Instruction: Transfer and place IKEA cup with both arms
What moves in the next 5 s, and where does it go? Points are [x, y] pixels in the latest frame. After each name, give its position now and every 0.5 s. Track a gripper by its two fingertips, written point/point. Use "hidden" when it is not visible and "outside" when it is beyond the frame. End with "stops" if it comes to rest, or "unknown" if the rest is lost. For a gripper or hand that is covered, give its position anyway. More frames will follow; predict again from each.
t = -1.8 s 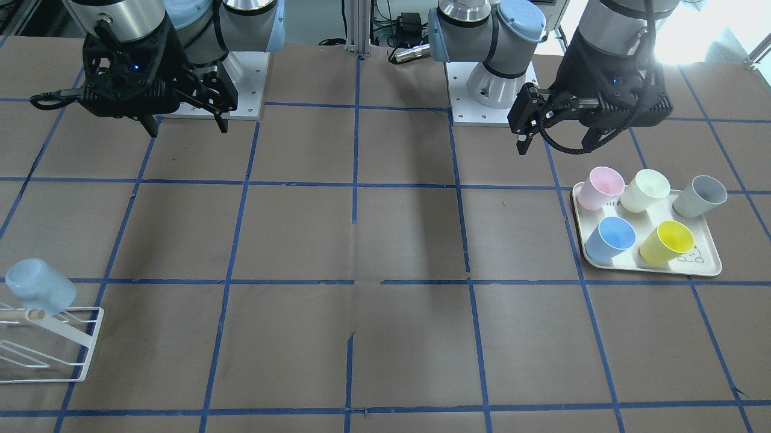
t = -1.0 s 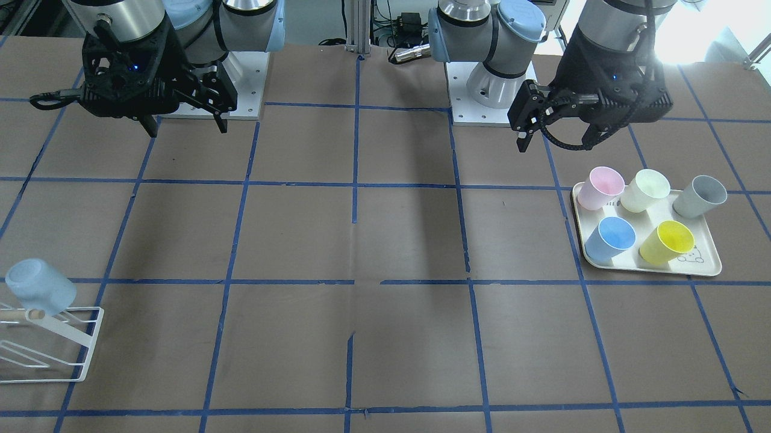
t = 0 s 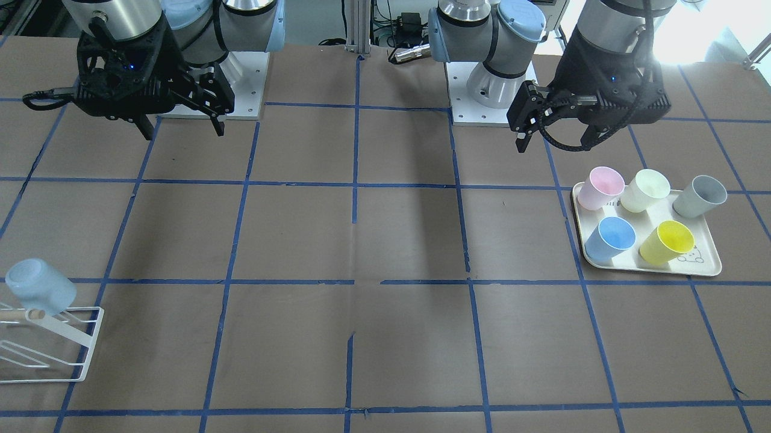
light blue cup: [40, 285] [40, 285] [40, 285] [40, 285] [40, 285] [40, 285] [39, 284] [34, 276] [29, 268] [29, 257] [74, 221]
robot's right gripper: [216, 132]/[151, 136] [170, 136]/[103, 135] [81, 140]/[7, 145] [29, 188]/outside [44, 248]/outside [60, 267]/outside [64, 279]/[5, 288] [58, 283]/[11, 290] [48, 281]/[5, 287] [35, 247]/outside [63, 205]/[16, 215]

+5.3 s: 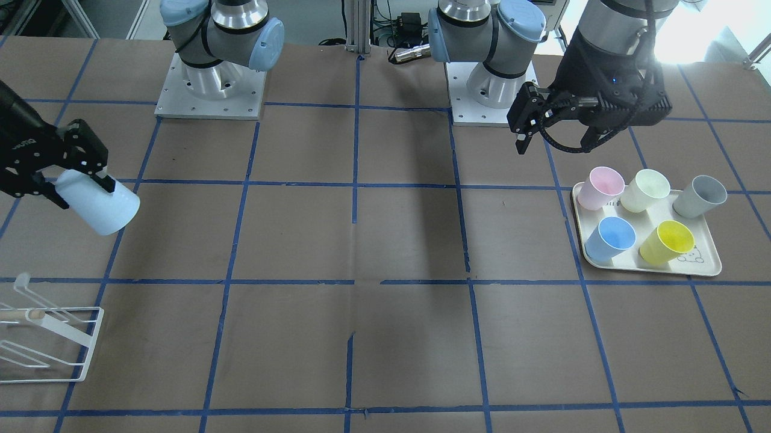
light blue cup: [98, 202] [173, 171] [249, 139] [311, 117] [361, 103] [372, 103] [374, 105] [375, 107] [378, 105] [383, 102] [385, 102]
robot's left gripper: [581, 149]/[522, 151] [581, 149]/[522, 151] [581, 148]/[522, 149] [565, 157]/[516, 151] [514, 167]/[492, 153] [450, 159]/[451, 142] [407, 140]/[414, 119] [394, 132]/[405, 111] [391, 133]/[402, 111] [387, 130]/[394, 113] [385, 125]/[388, 118]
robot's right gripper: [113, 188]/[73, 203] [197, 155]/[170, 179] [247, 123]/[233, 156] [310, 96]/[299, 132] [361, 85]/[347, 119] [368, 83]/[355, 117] [369, 88]/[355, 121] [369, 90]/[356, 123] [371, 88]/[357, 122] [381, 84]/[366, 117] [382, 84]/[367, 117]

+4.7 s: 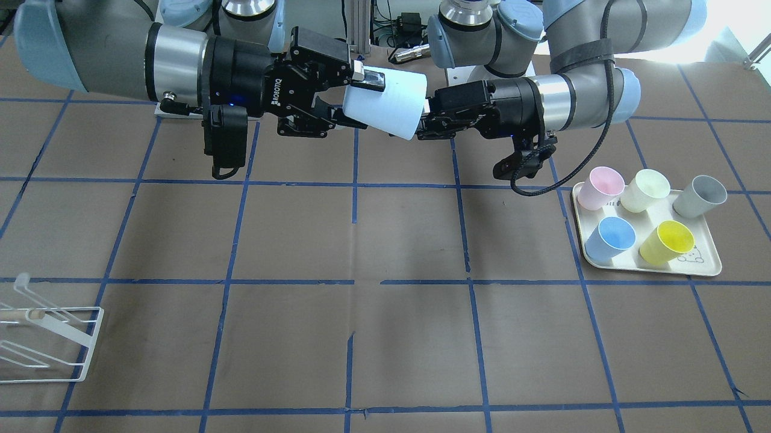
light blue cup: [385, 101] [385, 102] [385, 103] [399, 120] [433, 151] [514, 179] [589, 190] [659, 182] [690, 196] [712, 216] [734, 236]
robot's left gripper: [386, 128]/[393, 114] [386, 122]/[387, 119] [386, 117]/[386, 116] [400, 129]/[401, 128] [442, 164]/[442, 164] [524, 200]/[523, 200] [602, 192]/[601, 192] [681, 184]/[679, 184] [746, 199]/[744, 199] [767, 230]/[765, 230] [758, 242]/[756, 241]
robot's right gripper: [381, 84]/[366, 118] [383, 84]/[368, 117] [379, 78]/[358, 123] [331, 103]/[309, 145] [283, 127]/[248, 157] [228, 149]/[173, 157] [208, 160]/[142, 161] [200, 173]/[131, 174] [191, 166]/[122, 164] stops

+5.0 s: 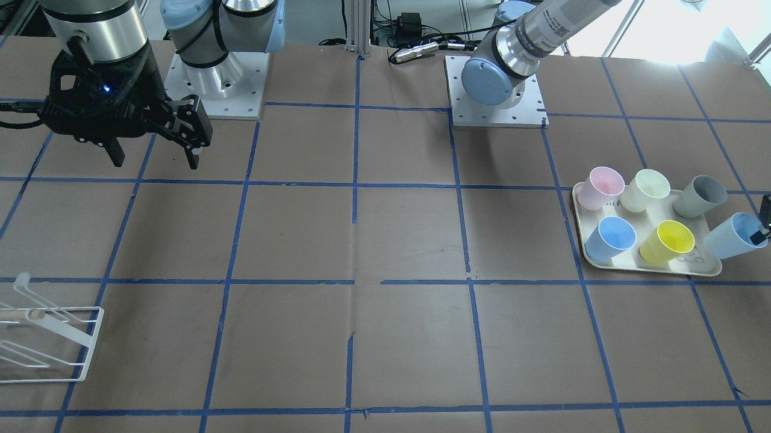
light blue cup: [734, 236] [726, 240] [721, 244] stops
robot's left gripper: [758, 242]/[756, 241] [747, 247]/[745, 247] [742, 251]/[741, 250] [740, 254]/[735, 251] [769, 255]/[739, 242] outside/[733, 223] [707, 220]/[652, 209] [613, 197]/[556, 194] [568, 168]/[509, 171] [575, 159]/[516, 164] [589, 151]/[530, 155]
robot's right gripper: [190, 166]/[122, 163] [190, 168]/[122, 165] [193, 168]/[125, 166] [206, 169]/[140, 170] stops

